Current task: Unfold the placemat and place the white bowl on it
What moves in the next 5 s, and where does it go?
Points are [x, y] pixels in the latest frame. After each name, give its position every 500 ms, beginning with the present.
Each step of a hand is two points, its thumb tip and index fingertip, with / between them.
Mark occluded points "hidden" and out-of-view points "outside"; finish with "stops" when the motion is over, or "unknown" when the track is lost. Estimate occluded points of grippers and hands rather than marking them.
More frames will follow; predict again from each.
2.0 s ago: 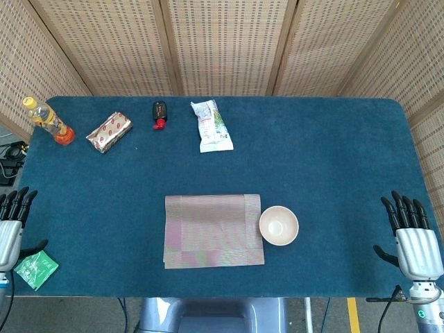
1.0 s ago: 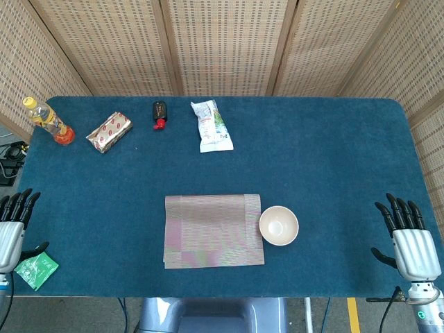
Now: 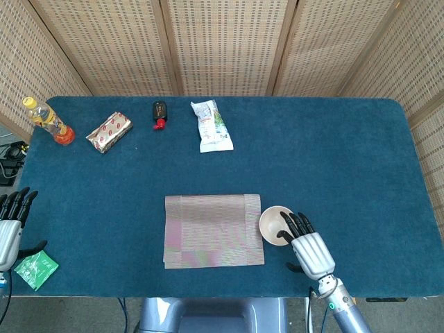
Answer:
white bowl: [279, 225] [279, 225] [279, 225] [281, 220] [290, 208] [328, 189] [352, 187] [352, 190] stops
left robot hand: [46, 242]/[37, 192] [47, 242]/[39, 192] [49, 242]/[40, 192] [49, 241]/[40, 191] [49, 241]/[40, 191] [50, 242]/[41, 193] [51, 243]/[44, 193] [52, 243]/[45, 193] [54, 243]/[47, 194] [58, 245]/[53, 196] [90, 248]/[98, 202]
right robot hand: [287, 264]/[278, 235] [282, 257]/[278, 236] [278, 250]/[277, 237] [280, 245]/[278, 236] [288, 233]/[287, 224] [322, 211]/[322, 204] [346, 209]/[346, 201] [350, 215]/[350, 195] [353, 221]/[355, 184] [367, 241]/[375, 195] [373, 246]/[384, 200]

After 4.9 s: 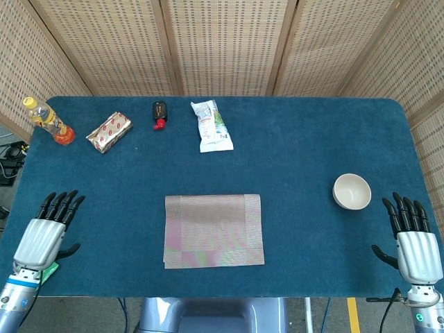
left robot hand: [79, 245]/[84, 197] [134, 261]/[154, 220] [153, 265]/[176, 233] [160, 265]/[184, 236] [163, 264]/[187, 235] [169, 262]/[191, 235] [172, 261]/[191, 240] [174, 259]/[187, 245] [174, 258]/[180, 248] [173, 252]/[179, 242] [169, 225]/[176, 215]
right robot hand: [373, 246]/[384, 200] [375, 246]/[387, 199] [376, 246]/[389, 198] [377, 246]/[391, 198] [377, 245]/[392, 197] [377, 245]/[392, 197] [376, 245]/[391, 197] [376, 246]/[391, 198] [376, 246]/[392, 198] [378, 245]/[393, 198] [383, 243]/[400, 196]

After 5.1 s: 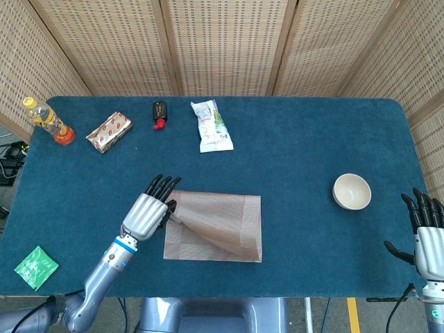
pinkish-brown woven placemat: [214, 225] [214, 211] [214, 205] stops
left robot hand: [168, 215]/[174, 205] [164, 166]/[170, 154] [156, 151]/[166, 122] [151, 166]/[161, 127] [115, 206]/[124, 160] [81, 238]/[84, 191] [65, 246]/[65, 198] stops
right robot hand: [385, 242]/[402, 195] [392, 239]/[410, 191] [398, 238]/[416, 191] [392, 242]/[409, 195] [379, 250]/[389, 204] [350, 259]/[350, 214] [302, 270]/[291, 227] [276, 271]/[265, 230] [262, 270]/[252, 229] [256, 267]/[248, 227] [254, 263]/[246, 227]

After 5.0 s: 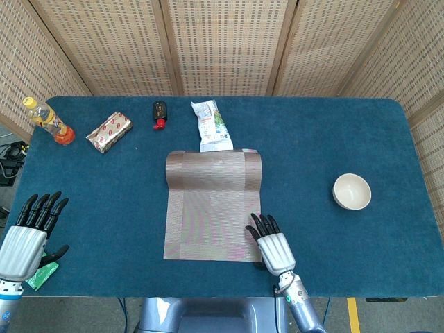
pinkish-brown woven placemat: [214, 205] [212, 203] [212, 203] [212, 203] [212, 203] [221, 214] [240, 216] [274, 209] [287, 209] stops
left robot hand: [68, 246]/[68, 199] [69, 247]/[69, 200] [69, 247]/[70, 200] [70, 247]/[70, 200] [70, 247]/[71, 200] [71, 249]/[73, 202] [73, 250]/[76, 202] [74, 249]/[77, 202] [78, 250]/[83, 203] [97, 229]/[106, 184] [146, 210]/[164, 168]
right robot hand: [254, 263]/[246, 227] [256, 255]/[246, 226] [256, 255]/[253, 245] [254, 253]/[252, 245] [255, 254]/[253, 246] [273, 259]/[272, 251] [306, 239]/[306, 231] [344, 205]/[346, 197] [365, 210]/[372, 177] [373, 230]/[385, 189] [380, 234]/[395, 191]

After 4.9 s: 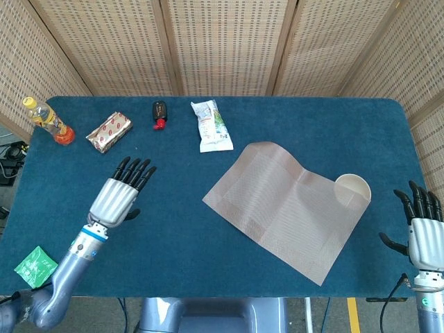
pinkish-brown woven placemat: [288, 210] [288, 210] [288, 210] [288, 210] [288, 210] [292, 210] [295, 211] [288, 212] [271, 213] [250, 223] [235, 232]
left robot hand: [139, 211]/[155, 168] [172, 205]/[194, 167] [197, 198]/[219, 169] [212, 198]/[231, 173] [216, 198]/[234, 173] [225, 201]/[243, 178] [231, 199]/[242, 186] [228, 197]/[234, 189] [211, 200]/[218, 191] [192, 225]/[200, 216] [180, 247]/[188, 239]
right robot hand: [380, 234]/[395, 191] [382, 233]/[397, 190] [388, 230]/[407, 187] [393, 228]/[412, 186] [393, 227]/[413, 185] [392, 227]/[413, 185] [390, 228]/[411, 185] [390, 229]/[409, 186] [388, 230]/[406, 188] [384, 232]/[402, 190] [381, 233]/[398, 190]

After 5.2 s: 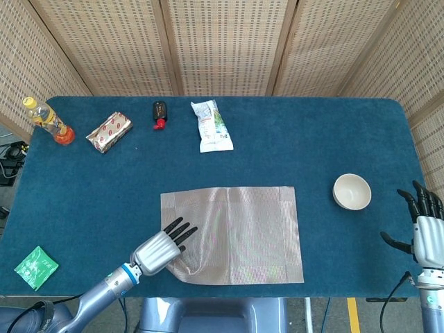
left robot hand: [176, 255]/[185, 248] [173, 262]/[182, 255] [155, 268]/[184, 246] [145, 273]/[178, 248] [151, 274]/[182, 252] [166, 278]/[198, 261] [168, 281]/[201, 266] [164, 272]/[196, 252] [154, 249]/[180, 218] [118, 235]/[131, 196] [108, 227]/[119, 187]
right robot hand: [381, 233]/[398, 190] [380, 234]/[396, 191] [378, 235]/[394, 192] [375, 238]/[390, 194] [373, 239]/[387, 196] [375, 239]/[389, 195] [376, 238]/[390, 195] [376, 238]/[389, 195] [372, 233]/[384, 192] [357, 220]/[360, 184] [351, 220]/[354, 186]

